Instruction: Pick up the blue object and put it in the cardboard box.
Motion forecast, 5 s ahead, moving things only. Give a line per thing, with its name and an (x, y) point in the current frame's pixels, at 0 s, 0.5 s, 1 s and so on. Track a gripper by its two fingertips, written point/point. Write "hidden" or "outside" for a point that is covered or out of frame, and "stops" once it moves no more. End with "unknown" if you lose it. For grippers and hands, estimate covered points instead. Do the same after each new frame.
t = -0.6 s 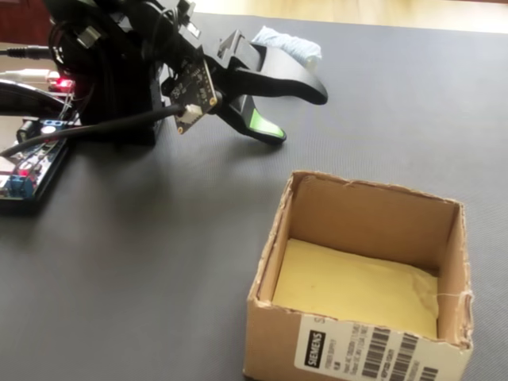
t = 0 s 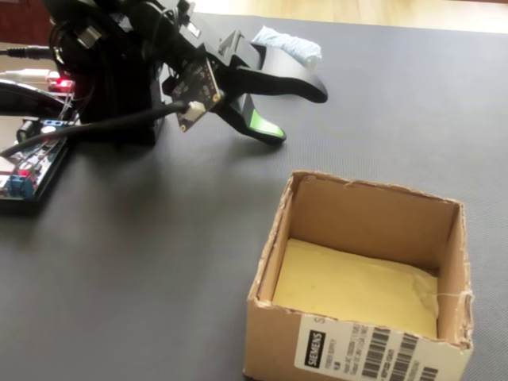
light blue yarn spool: (287, 53) (287, 53) (287, 53) (287, 53) (287, 53) (287, 53) (287, 53) (287, 53) (287, 53) (293, 58) (310, 60)
black robot gripper: (283, 139)/(324, 98) (283, 139)/(324, 97) (283, 138)/(324, 96) (281, 131)/(320, 88) (274, 115)/(309, 67) (268, 99)/(299, 49) (261, 87)/(296, 42) (255, 75)/(292, 35) (256, 69)/(294, 36) (268, 74)/(298, 45) (287, 74)/(318, 43)

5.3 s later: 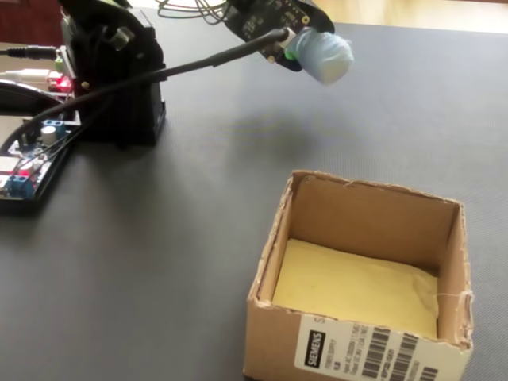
light blue yarn spool: (321, 55) (341, 87) (357, 91) (373, 125) (372, 190) (385, 253) (388, 266) stops
black robot gripper: (300, 68)/(331, 34) (321, 95)/(361, 64) (329, 101)/(381, 67) (342, 128)/(401, 107) (353, 170)/(405, 160) (380, 175)/(421, 137) (379, 118)/(421, 61) (344, 94)/(382, 37) (321, 103)/(358, 49) (302, 117)/(341, 68) (283, 130)/(323, 86)

